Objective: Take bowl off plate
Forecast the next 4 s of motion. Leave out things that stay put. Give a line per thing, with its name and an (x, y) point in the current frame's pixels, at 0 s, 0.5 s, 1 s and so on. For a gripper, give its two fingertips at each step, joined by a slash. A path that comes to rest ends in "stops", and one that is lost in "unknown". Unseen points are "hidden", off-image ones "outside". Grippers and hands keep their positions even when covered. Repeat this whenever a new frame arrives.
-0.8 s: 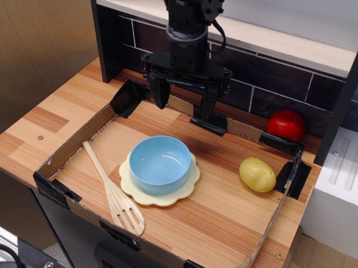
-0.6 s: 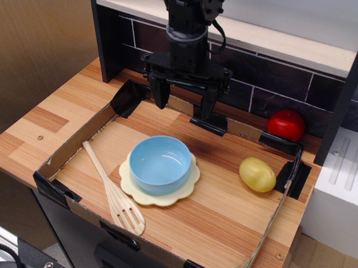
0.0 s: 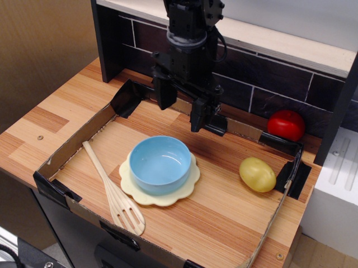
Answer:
light blue bowl: (160, 165) (160, 165) (160, 165) (160, 165) (160, 159) (178, 175) (198, 198) (202, 208) (206, 218)
black robot gripper: (166, 108)/(197, 130) (174, 109)/(189, 135) (168, 124)/(175, 141) (163, 140)/(161, 148) (162, 134)/(159, 140) (179, 147)/(177, 152) (195, 162)/(196, 171) (195, 159)/(198, 176) (195, 155)/(200, 180)

